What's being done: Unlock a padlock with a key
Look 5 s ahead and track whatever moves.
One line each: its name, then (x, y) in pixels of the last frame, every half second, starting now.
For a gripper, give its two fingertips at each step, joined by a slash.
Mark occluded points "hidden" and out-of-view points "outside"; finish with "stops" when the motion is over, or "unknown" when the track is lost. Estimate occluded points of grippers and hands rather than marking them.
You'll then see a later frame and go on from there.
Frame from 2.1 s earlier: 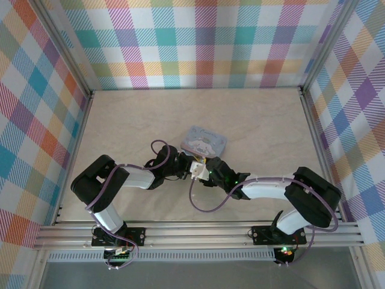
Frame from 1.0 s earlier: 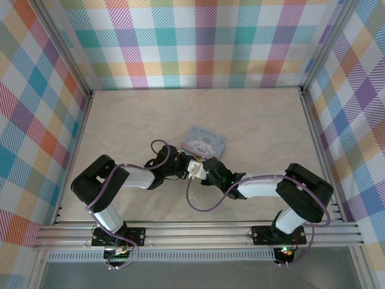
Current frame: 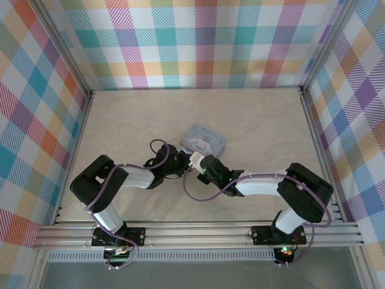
light blue cartoon tin box: (203, 143) (203, 142) (204, 142) (208, 140) (212, 139) (215, 138) (217, 137) (217, 137) (215, 138) (209, 144) (203, 148)
small blue padlock: hidden hidden hidden (205, 157) (212, 157) (217, 156) (219, 156) (218, 157) (216, 158) (215, 163) (214, 165)
small silver key: hidden hidden hidden hidden (214, 162) (217, 162) (218, 161) (217, 163) (215, 164) (216, 168) (215, 170)
robot's left gripper: (199, 160)/(199, 159) (198, 160)/(199, 159) (196, 162)/(199, 157) (180, 158)/(186, 149) (175, 150)/(185, 141) (188, 136)/(200, 129) (192, 136)/(203, 130) (191, 136)/(203, 130) (189, 139)/(200, 133) (182, 148)/(194, 141) (176, 155)/(188, 148)
robot's right gripper: (201, 162)/(201, 161) (200, 162)/(200, 162) (202, 163)/(203, 162) (209, 162)/(209, 162) (214, 162)/(215, 162) (218, 162)/(218, 162) (219, 162)/(220, 162) (219, 164)/(222, 165) (219, 159)/(231, 162) (213, 151)/(227, 154) (211, 148)/(224, 149)

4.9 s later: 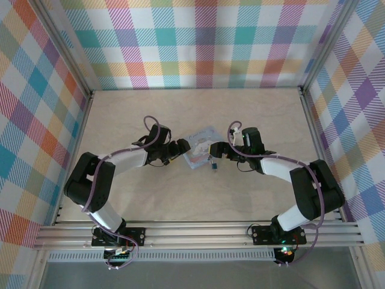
small silver key: (215, 170) (215, 170) (215, 170) (215, 170) (214, 171) (210, 172) stops
robot's right gripper: (210, 148)/(224, 149) (212, 157)/(225, 156) (206, 158)/(217, 156) (203, 161)/(213, 158) (202, 161)/(211, 160) (203, 161)/(209, 160) (205, 163)/(210, 162) (206, 162)/(209, 162) (208, 162)/(209, 162) stops

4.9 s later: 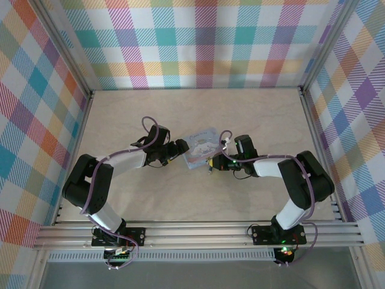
small blue padlock: (211, 167) (211, 166) (211, 162) (211, 160) (213, 158) (216, 156) (221, 154) (229, 160) (229, 171) (228, 184) (226, 188)
small silver key: (210, 173) (209, 172) (208, 169) (209, 166) (210, 164) (214, 162) (219, 159) (227, 165) (228, 177) (228, 190) (227, 194)
robot's left gripper: (174, 155)/(187, 148) (174, 155)/(187, 148) (174, 155)/(187, 148) (174, 155)/(186, 148) (174, 155)/(186, 148) (173, 155)/(186, 148) (170, 154)/(185, 147) (158, 139)/(176, 134) (142, 136)/(161, 131) stops
robot's right gripper: (211, 161)/(211, 161) (211, 159)/(211, 159) (211, 157)/(212, 157) (213, 155)/(213, 155) (214, 153)/(215, 153) (219, 151)/(219, 151) (223, 147)/(224, 147) (231, 152)/(231, 152) (229, 168)/(230, 168) (226, 179)/(226, 179) (224, 182)/(224, 182)

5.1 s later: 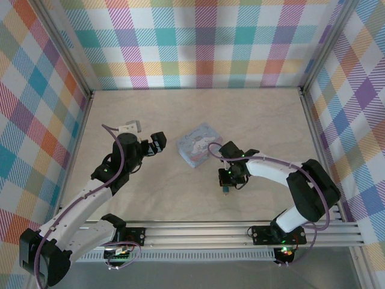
robot's left gripper: (140, 137)/(160, 133) (140, 139)/(160, 135) (136, 139)/(157, 136) (115, 135)/(139, 133) (107, 138)/(133, 135) (103, 143)/(128, 137) (106, 146)/(129, 140) (109, 144)/(132, 139) (119, 144)/(140, 141) (123, 143)/(144, 143) (123, 141)/(143, 140)
robot's right gripper: (223, 182)/(223, 182) (220, 182)/(222, 182) (218, 174)/(228, 173) (222, 151)/(244, 148) (243, 138)/(266, 138) (255, 138)/(277, 139) stops

